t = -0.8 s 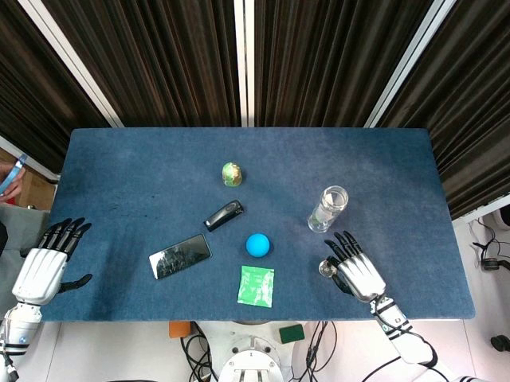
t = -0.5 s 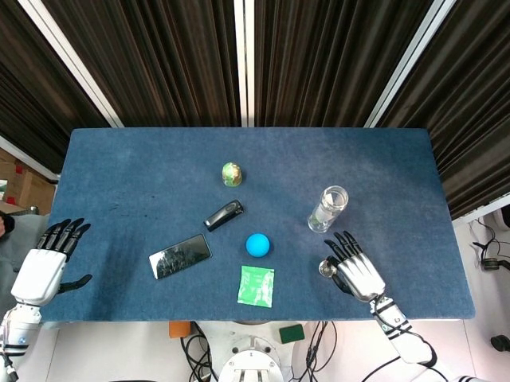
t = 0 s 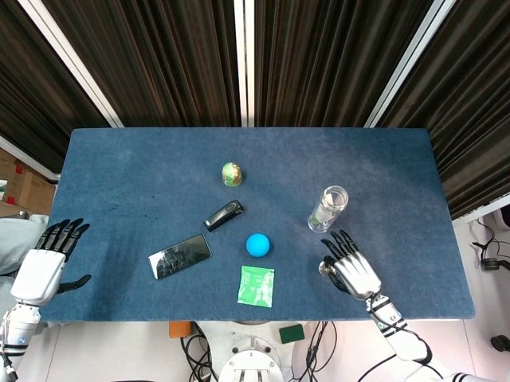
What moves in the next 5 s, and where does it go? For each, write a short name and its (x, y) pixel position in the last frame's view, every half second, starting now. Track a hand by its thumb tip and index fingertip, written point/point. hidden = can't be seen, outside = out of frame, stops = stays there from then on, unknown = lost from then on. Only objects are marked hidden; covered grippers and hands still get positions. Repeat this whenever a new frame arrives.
small metal tea strainer: (328, 268) (328, 268) (329, 266) (335, 250) (342, 213) (343, 193) (339, 195) (336, 196) stops
right robot hand: (328, 272)/(324, 259) (327, 270)/(324, 259) (330, 269)/(327, 257) (336, 254)/(335, 242) (343, 218)/(343, 205) (343, 197)/(341, 182) (338, 198)/(335, 182) (335, 198)/(333, 182) (335, 202)/(326, 164) (346, 214)/(335, 185) (349, 220)/(339, 196)

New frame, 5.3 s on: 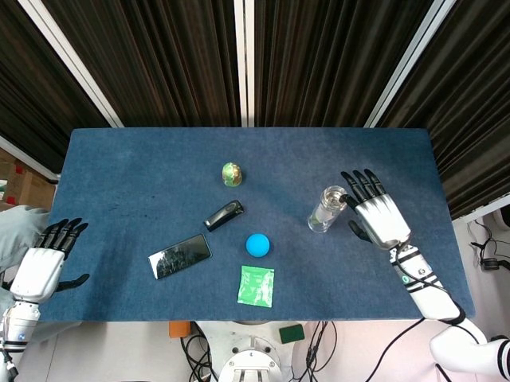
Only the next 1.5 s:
right robot hand: (349, 221)/(340, 199) (348, 222)/(341, 200) (348, 223)/(342, 202) (379, 239)/(376, 207)

